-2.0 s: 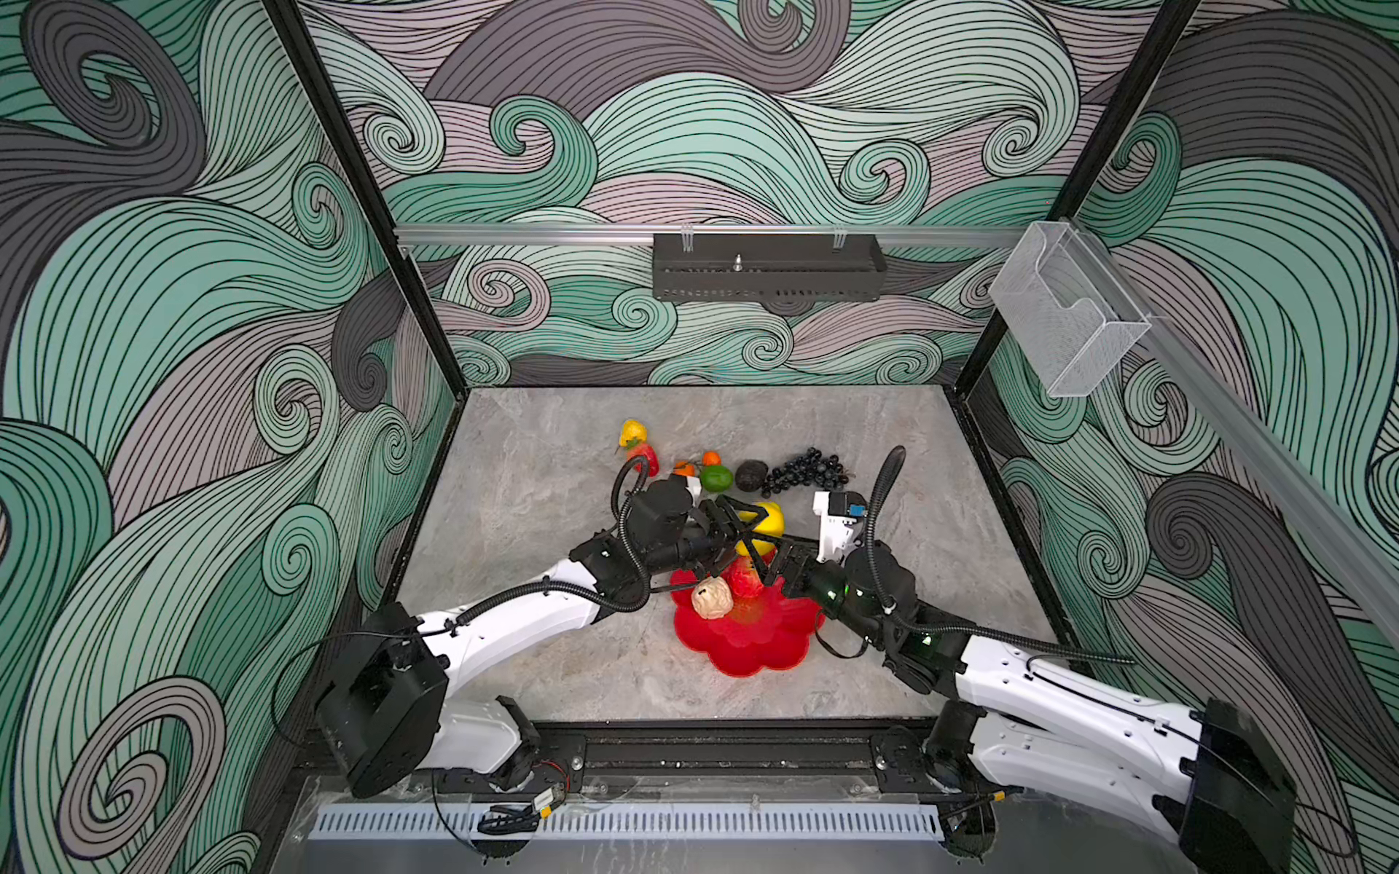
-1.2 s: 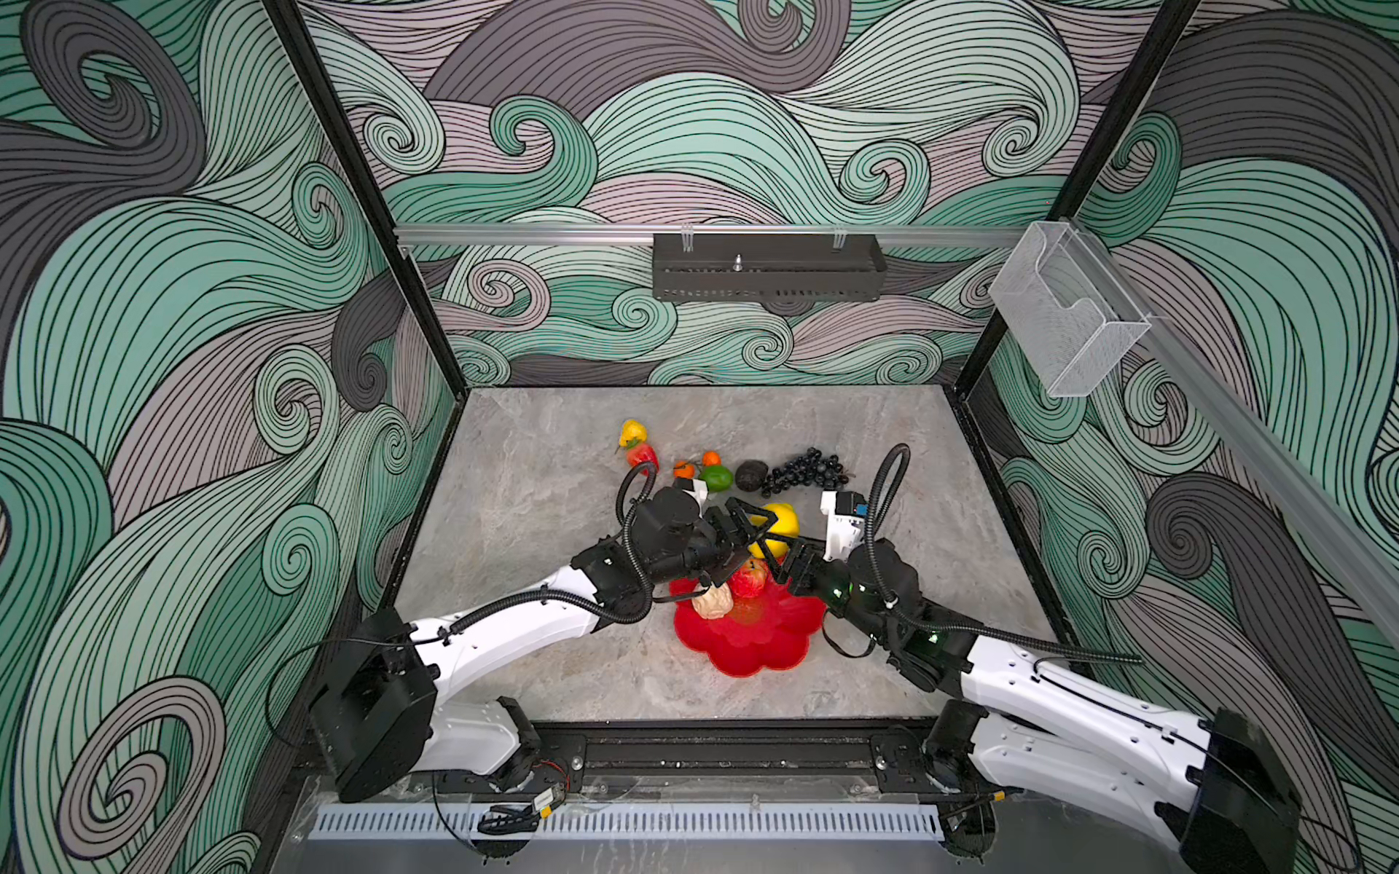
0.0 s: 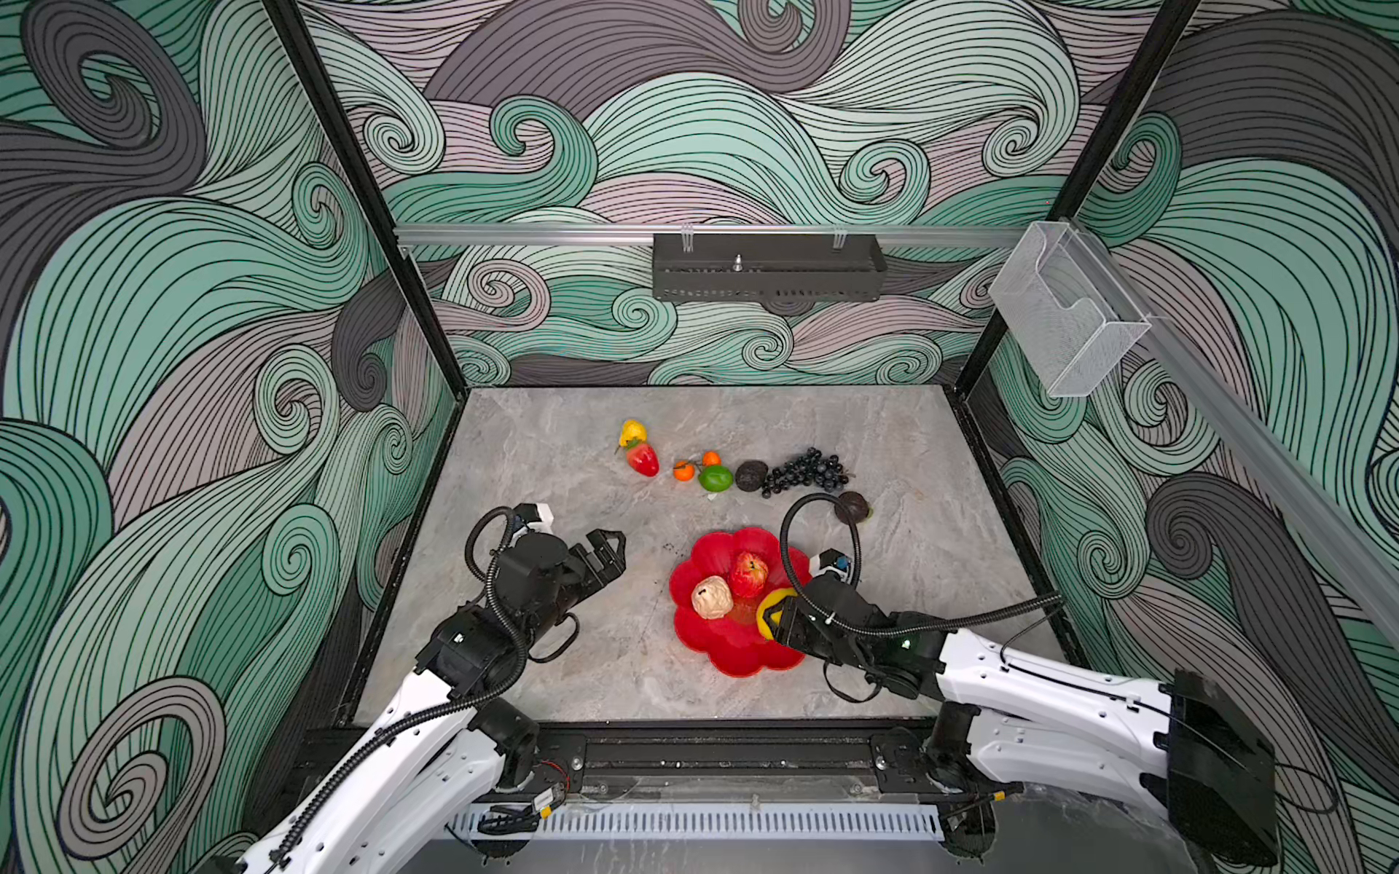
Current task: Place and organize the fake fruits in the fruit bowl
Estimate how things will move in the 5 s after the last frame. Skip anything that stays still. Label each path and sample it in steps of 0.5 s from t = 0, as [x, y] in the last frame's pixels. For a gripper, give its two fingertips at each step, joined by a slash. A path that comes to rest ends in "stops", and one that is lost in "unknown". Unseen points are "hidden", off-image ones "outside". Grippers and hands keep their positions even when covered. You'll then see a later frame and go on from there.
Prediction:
large yellow lemon: [778, 614] [761, 618] [751, 622] [741, 625] stops
robot's left gripper: [579, 564]/[623, 536] [566, 575]/[610, 545] [560, 583]/[603, 552] [558, 584]/[599, 552] [558, 585]/[599, 552] [559, 585]/[601, 553] [571, 574]/[616, 545] [592, 532]/[637, 505] [605, 482]/[650, 460] [623, 450]/[663, 434] [720, 458]/[759, 460]
robot's right gripper: [767, 615]/[793, 624] [750, 616]/[776, 628] [736, 620]/[763, 632] [727, 621]/[761, 636] [725, 618]/[756, 630] [722, 613]/[756, 627] [730, 607]/[770, 621] [774, 579]/[813, 578] [811, 582]/[852, 578] [811, 593]/[852, 588] [822, 588]/[865, 585]

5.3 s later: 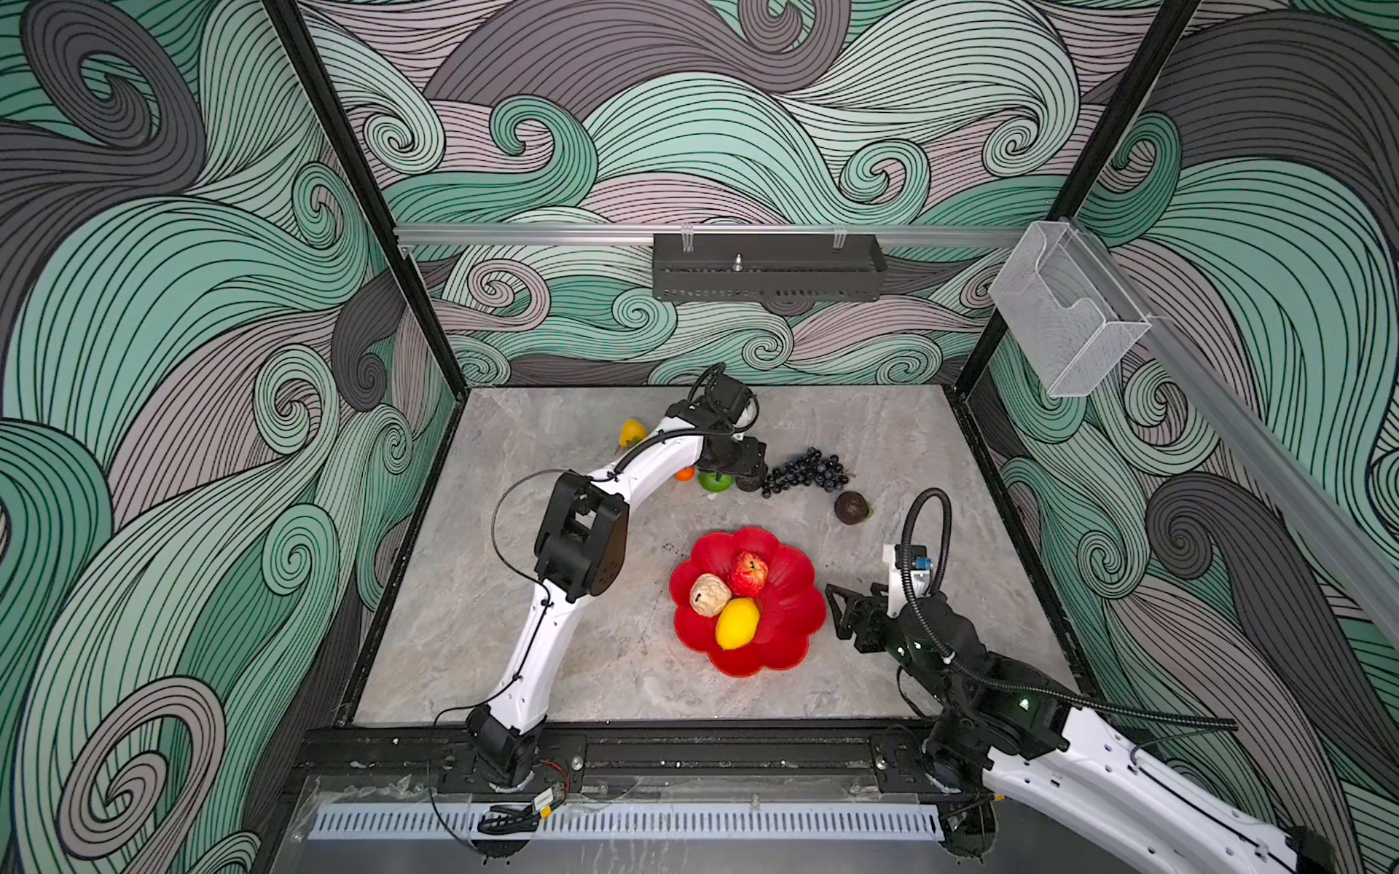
dark avocado: [752, 474] [752, 474] [752, 474] [747, 471] [742, 475] [763, 534] [785, 566] [797, 579] [799, 583] [801, 585] [797, 597]
robot's left gripper: [731, 466]/[766, 471] [738, 472]/[770, 478] [737, 478]/[765, 484] [734, 481]/[758, 485] [724, 477]/[748, 481] [745, 543]/[765, 558] [770, 566]/[789, 591] [780, 577]/[798, 606] [780, 575]/[801, 613] [732, 560]/[768, 609] [654, 556]/[705, 589]
robot's right gripper: [828, 588]/[870, 587] [829, 591]/[872, 590] [830, 592]/[873, 591] [832, 594]/[875, 594] [832, 588]/[873, 592] [810, 578]/[841, 585] [788, 574]/[813, 583] [782, 575]/[803, 583] [782, 579]/[796, 583] [794, 573]/[817, 571] [780, 595]/[804, 592]

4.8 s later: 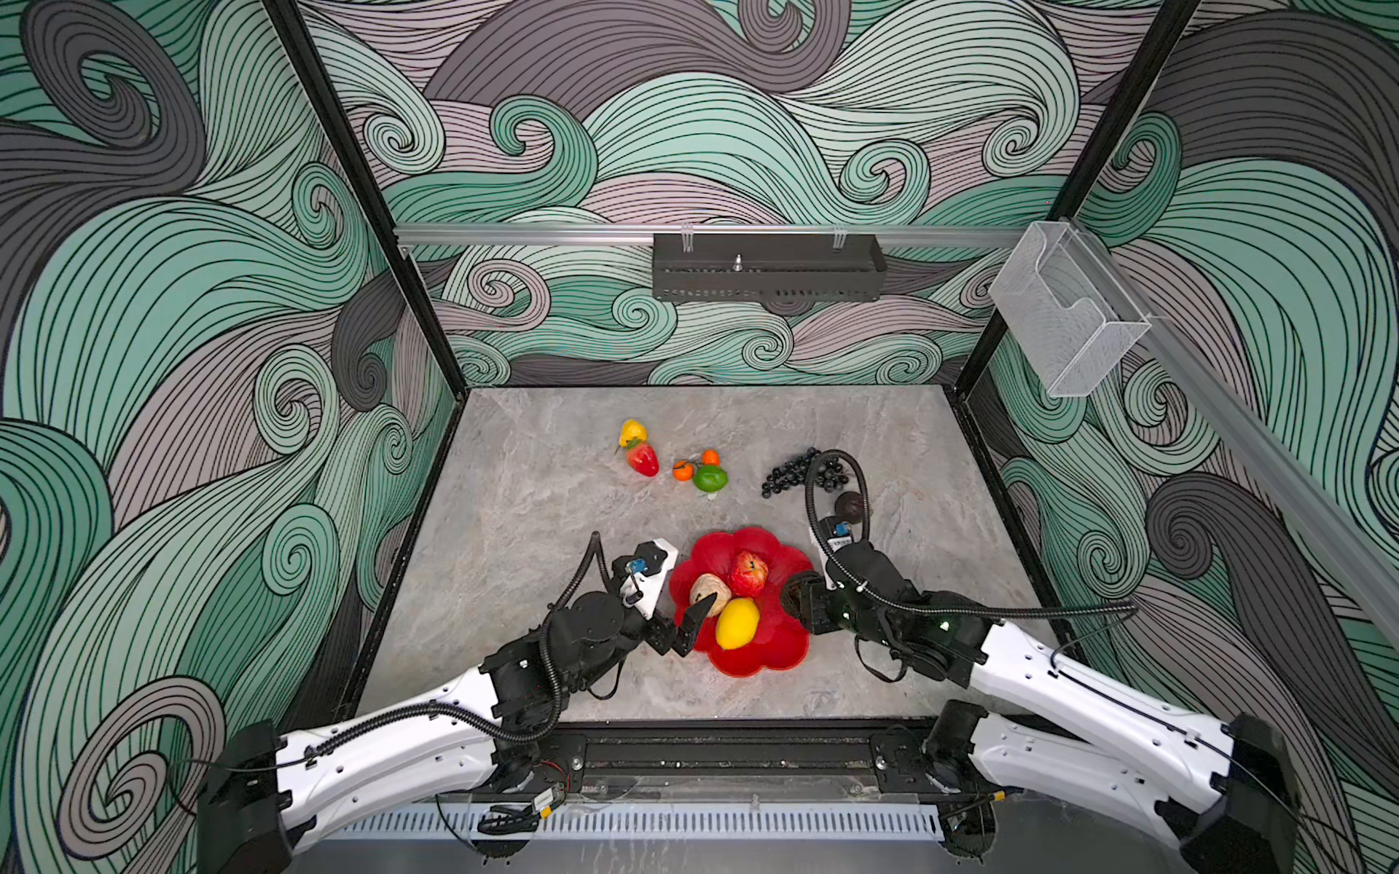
robot's left gripper: [667, 557]/[716, 596] [652, 557]/[703, 588] [649, 554]/[701, 584] [648, 554]/[700, 583] [648, 555]/[701, 584] [648, 555]/[701, 584] [649, 556]/[701, 585] [649, 545]/[703, 568] [617, 536]/[673, 541] [608, 480]/[654, 464] [611, 446]/[650, 430]
robot's right gripper: [787, 590]/[811, 586] [772, 596]/[796, 594] [768, 597]/[792, 597] [768, 594]/[792, 593] [766, 592]/[791, 592] [765, 588]/[797, 588] [775, 580]/[808, 580] [819, 557]/[858, 558] [860, 530]/[899, 545] [848, 544]/[885, 560] [830, 555]/[868, 567]

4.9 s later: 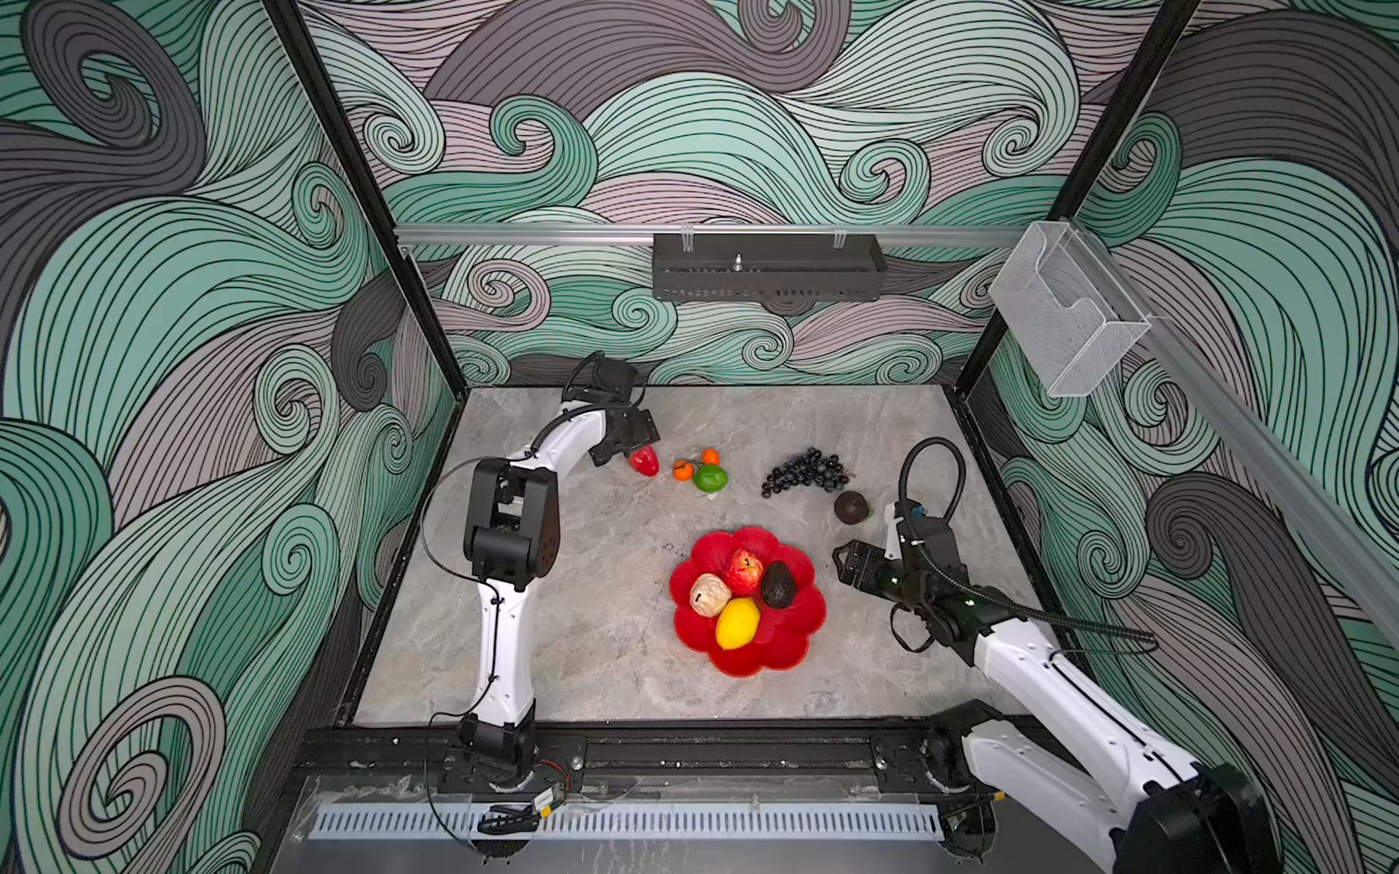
small yellow pear: hidden [632, 435] hidden hidden hidden [657, 492] [705, 529] [719, 538] [724, 540] [731, 540] [748, 538]
robot's left gripper: [611, 455]/[650, 437] [614, 426]/[652, 417] [619, 435]/[651, 432] [619, 438]/[643, 435] [599, 424]/[620, 408] [650, 497]/[660, 471] [716, 541]/[724, 513] [725, 547]/[733, 519] [727, 549]/[735, 520] [728, 550]/[737, 520] [704, 551]/[724, 507]
robot's right gripper: [834, 553]/[872, 566] [823, 557]/[862, 566] [822, 557]/[862, 566] [821, 558]/[861, 568] [815, 552]/[849, 562] [767, 555]/[792, 558] [732, 564]/[755, 562] [727, 563]/[741, 561] [724, 568]/[729, 567] [727, 568]/[728, 568] [751, 570]/[752, 570]

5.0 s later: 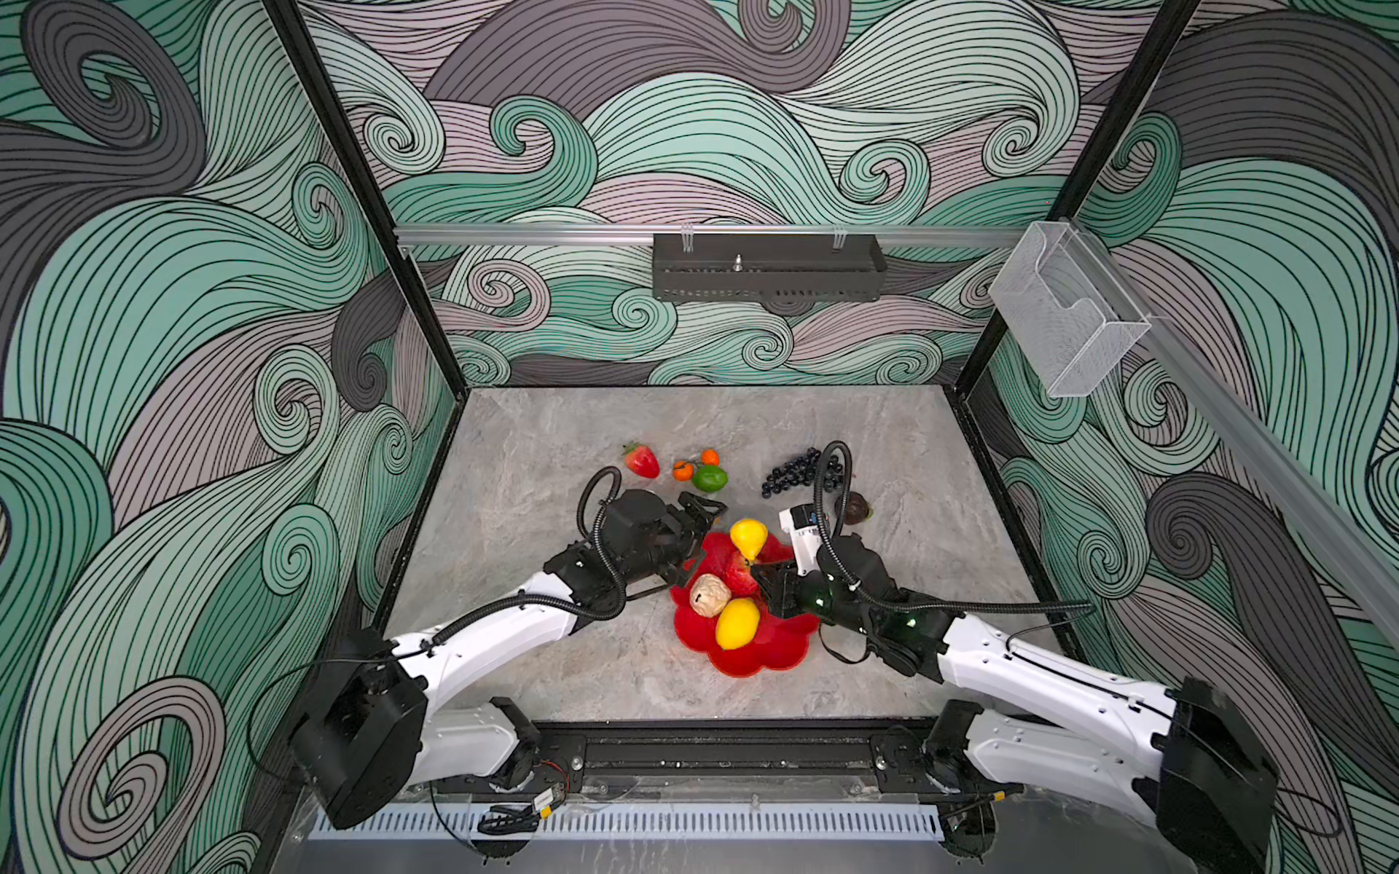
small yellow pear: [748, 538] [773, 584] [791, 622] [781, 628] [774, 634] [774, 635] [774, 636] [773, 636] [772, 636] hidden hidden
robot's left gripper: [705, 551]/[724, 507] [628, 532]/[666, 503] [609, 547]/[651, 519] [603, 552]/[645, 524] [596, 556]/[637, 527] stops
robot's right gripper: [751, 570]/[752, 570] [794, 628]/[795, 627] [804, 651]/[805, 651] [794, 659]/[797, 658] [791, 654]/[795, 653] [788, 649]/[795, 646] [783, 662]/[796, 656] [787, 663]/[799, 657] [792, 639]/[798, 634] [776, 657]/[800, 636] [785, 664]/[808, 642]

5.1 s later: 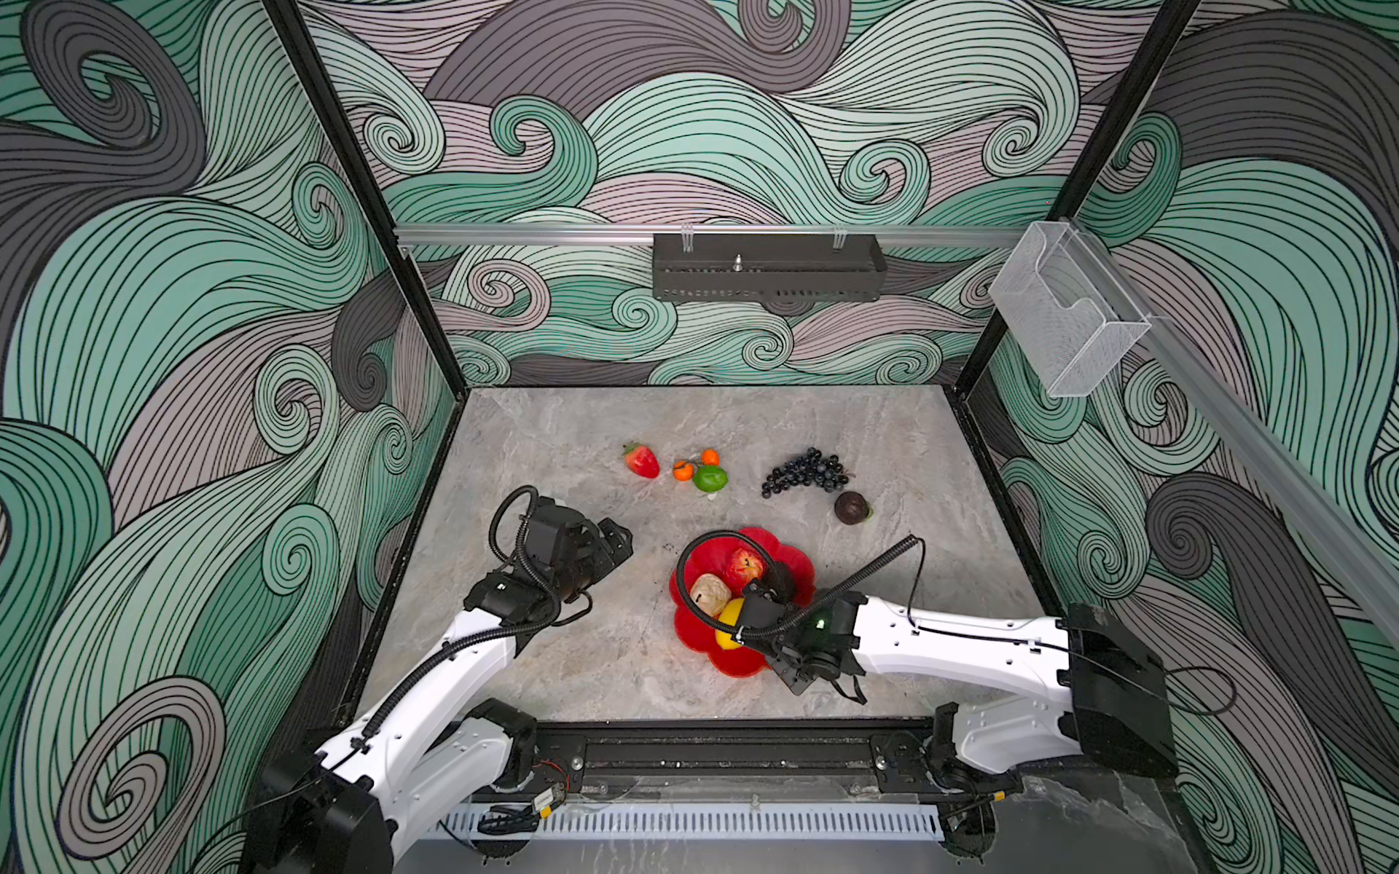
robot's right gripper: [788, 662]/[810, 640] [790, 639]/[809, 620] [788, 629]/[809, 607] [767, 632]/[806, 604] [761, 636]/[797, 609] [756, 637]/[791, 609] [768, 615]/[804, 592] [761, 617]/[796, 592] [760, 610]/[797, 586] [801, 551]/[844, 539] [851, 502]/[896, 522]

